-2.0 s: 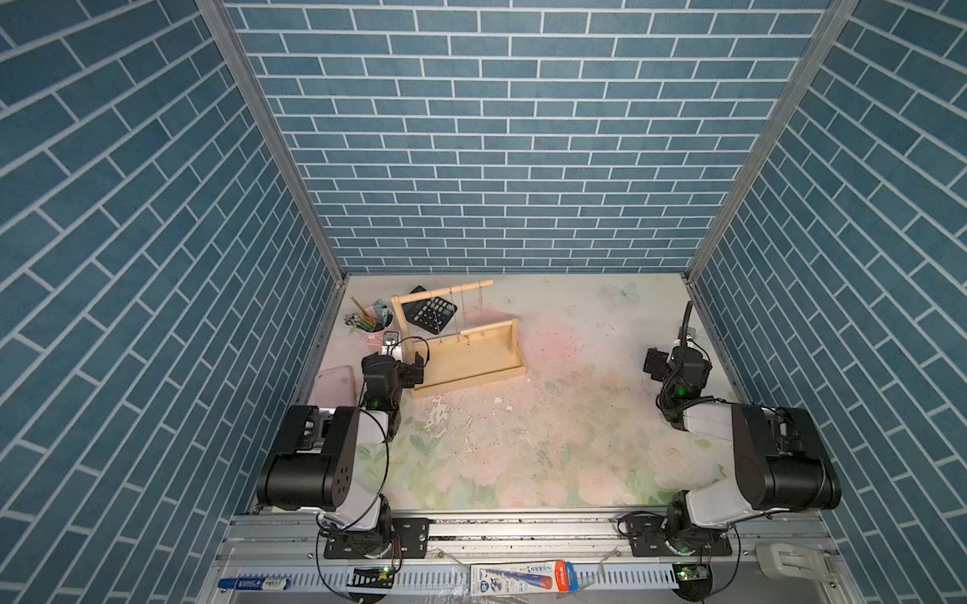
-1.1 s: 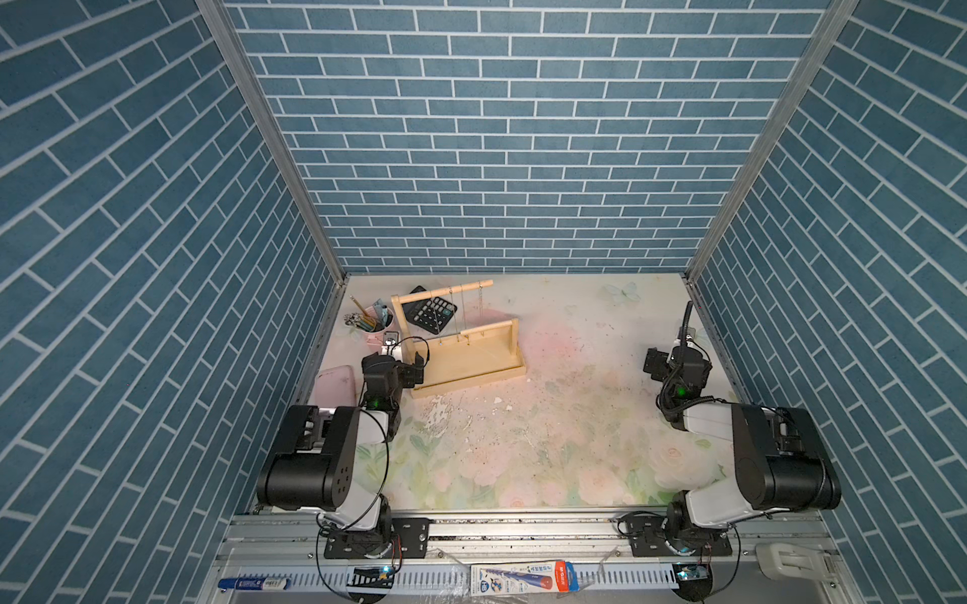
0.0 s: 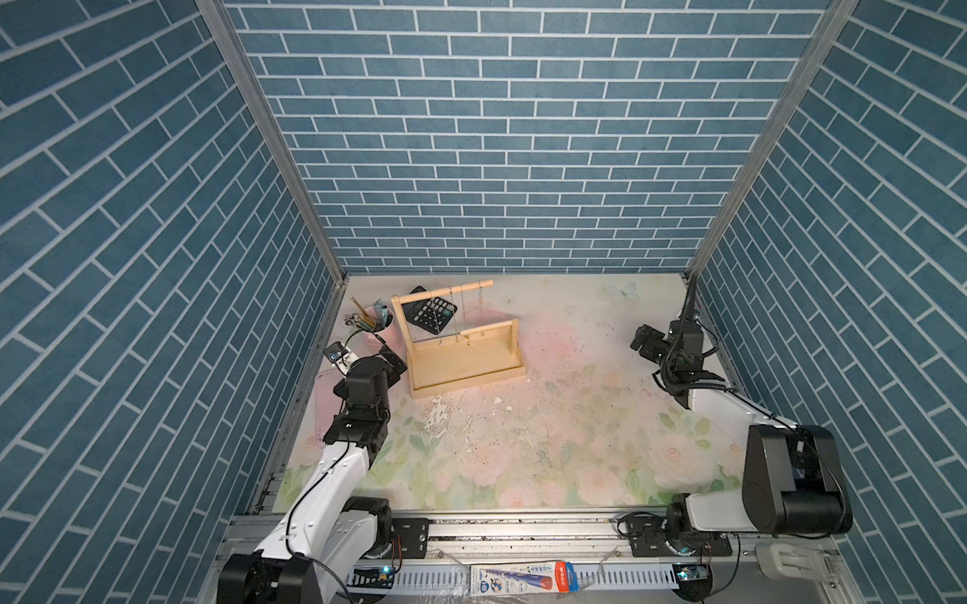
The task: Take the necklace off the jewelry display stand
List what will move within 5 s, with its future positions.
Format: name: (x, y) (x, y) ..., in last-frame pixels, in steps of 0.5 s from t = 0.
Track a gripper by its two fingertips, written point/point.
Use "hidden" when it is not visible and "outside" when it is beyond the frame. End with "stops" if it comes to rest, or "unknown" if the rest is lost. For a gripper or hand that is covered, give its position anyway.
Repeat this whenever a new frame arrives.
robot's left gripper: (354, 372)/(387, 347) (388, 372)/(415, 347) (420, 346)/(444, 325) (432, 327)/(456, 310) stops
robot's right gripper: (639, 330)/(670, 345) (574, 308)/(605, 311) (521, 303)/(548, 298) (490, 298)/(512, 292) (476, 297)/(494, 291) (477, 291)/(489, 288) (478, 292)/(485, 290) (479, 290)/(480, 289) (481, 290)/(481, 290) (479, 293)/(480, 293) (479, 286)/(479, 286)

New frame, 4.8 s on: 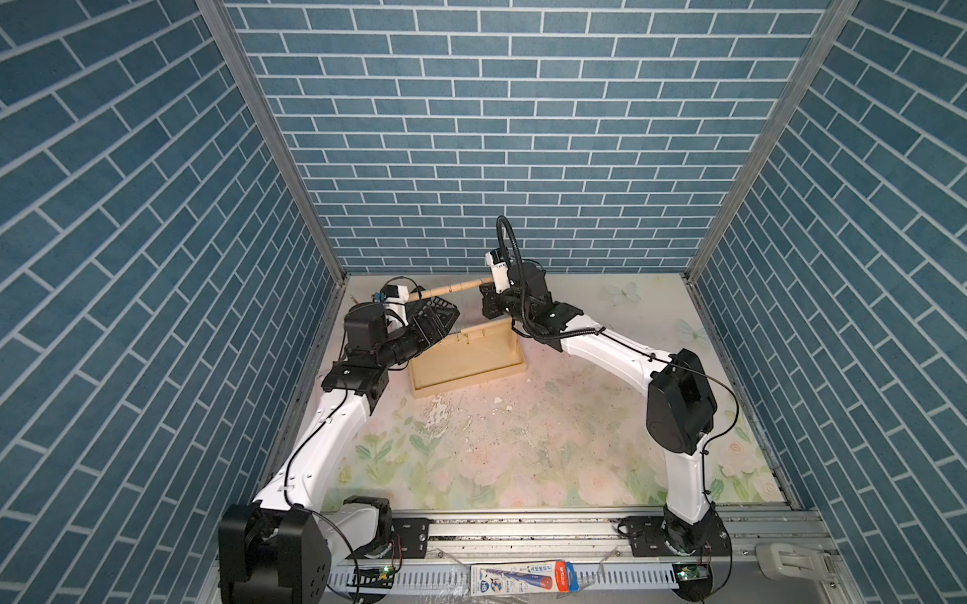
thin chain necklace: (482, 302) (481, 299) (481, 293) (481, 290) (483, 284) (490, 281) (504, 281) (523, 281) (547, 285) (561, 291) (568, 294)
robot's left gripper: (437, 328)/(458, 312) (438, 328)/(458, 312) (438, 329)/(459, 313) (439, 330)/(460, 313) (440, 330)/(460, 314) (440, 331)/(460, 314) (441, 331)/(461, 315) (452, 336)/(472, 320) (496, 334)/(520, 324) (528, 329)/(549, 322) (546, 322)/(563, 320)
robot's right gripper: (479, 288)/(479, 288) (477, 276)/(478, 276) (476, 264)/(476, 263) (477, 261)/(477, 261) (479, 255)/(479, 254) (485, 250)/(486, 250) (501, 251)/(501, 251) (525, 247)/(526, 247) (551, 249)/(552, 249) (565, 262)/(566, 261) (574, 261)/(574, 261)

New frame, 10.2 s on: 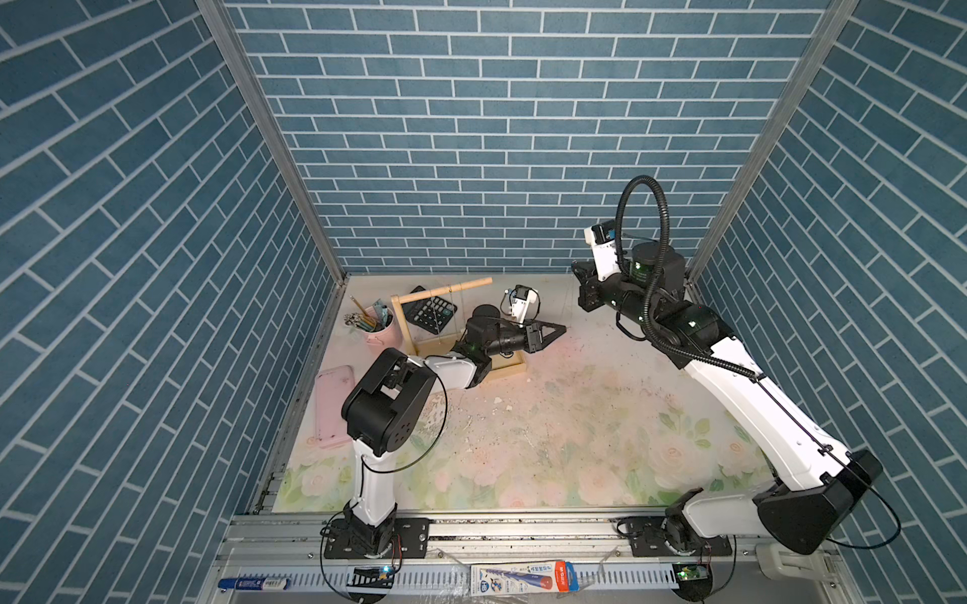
thin chain necklace: (568, 296) (568, 296) (568, 296) (568, 296) (568, 296) (568, 296) (567, 297) (567, 298) (567, 300) (568, 305) (574, 319)
robot's left gripper: (562, 328)/(565, 329) (562, 326)/(564, 327) (561, 326)/(565, 327) (558, 326)/(562, 328) (558, 327)/(562, 328) (558, 327)/(562, 328) (558, 328)/(562, 329) (558, 329)/(561, 330) (559, 329)/(560, 330) (559, 333)/(559, 333) (565, 348)/(565, 348)

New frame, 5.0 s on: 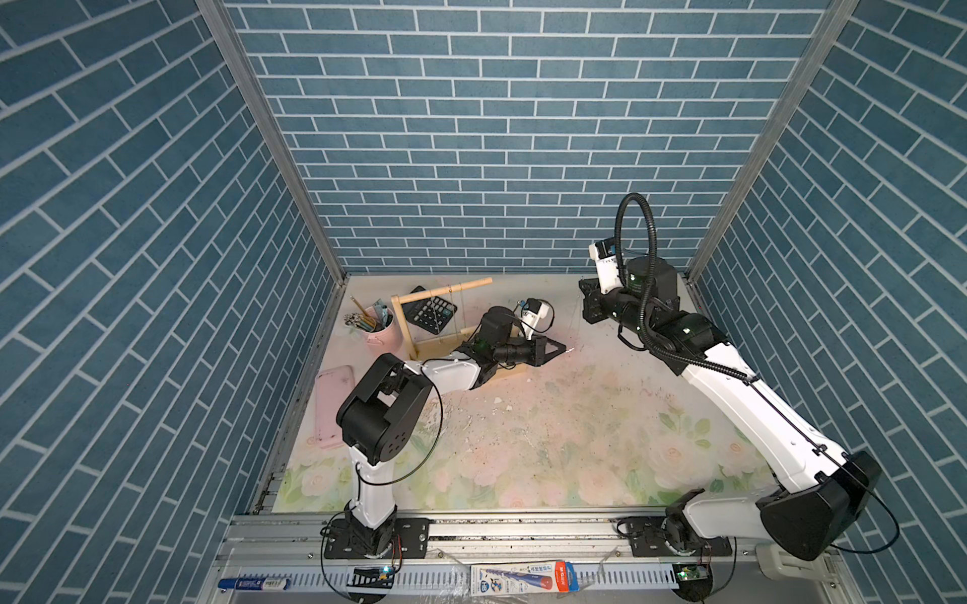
thin chain necklace: (574, 319) (582, 343) (582, 355) (580, 361) stops
robot's left gripper: (565, 348)/(565, 348) (572, 365)/(573, 365) (570, 383)/(571, 383) (569, 387)/(570, 387) stops
robot's right gripper: (581, 283)/(582, 283) (588, 313)/(588, 313) (594, 324)/(595, 324) (589, 329)/(590, 329) (585, 338)/(586, 338) (581, 333)/(581, 333) stops

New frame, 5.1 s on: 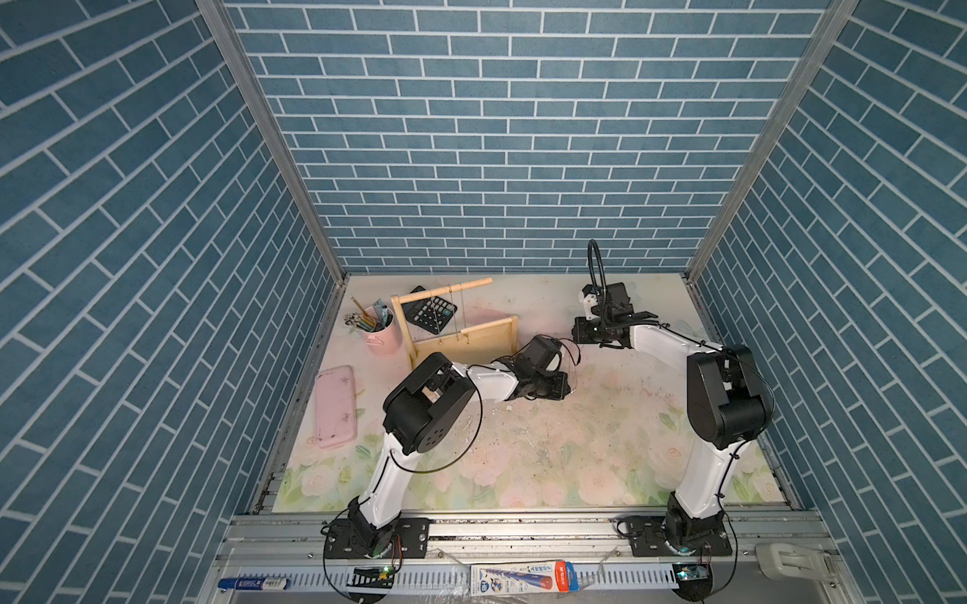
robot's left gripper: (566, 391)/(570, 391) (565, 389)/(571, 390) (564, 387)/(572, 388) (561, 383)/(583, 386) (559, 381)/(588, 384) (559, 381)/(588, 384) (559, 382)/(588, 383) (563, 371)/(592, 371) stops

